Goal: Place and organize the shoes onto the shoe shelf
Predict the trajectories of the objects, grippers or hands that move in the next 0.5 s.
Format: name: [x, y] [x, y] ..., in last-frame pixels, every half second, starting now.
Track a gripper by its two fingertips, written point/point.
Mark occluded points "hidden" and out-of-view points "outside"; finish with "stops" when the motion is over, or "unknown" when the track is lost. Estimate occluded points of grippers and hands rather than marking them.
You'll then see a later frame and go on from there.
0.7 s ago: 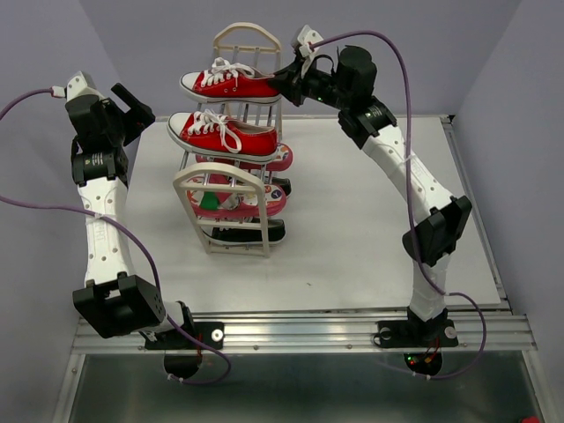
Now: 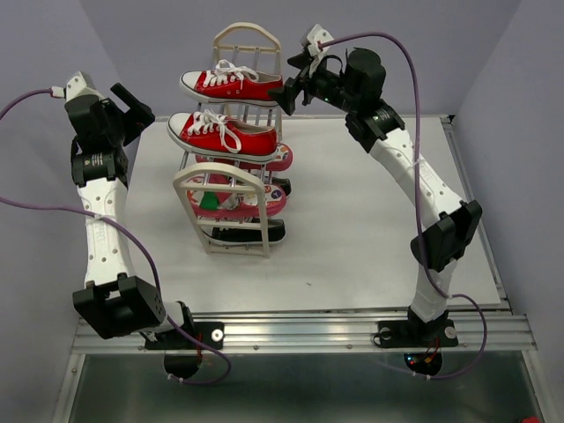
robot's left gripper: [122, 127]/[147, 107] [105, 133]/[131, 110]
robot's right gripper: [267, 88]/[288, 60] [392, 54]/[429, 51]

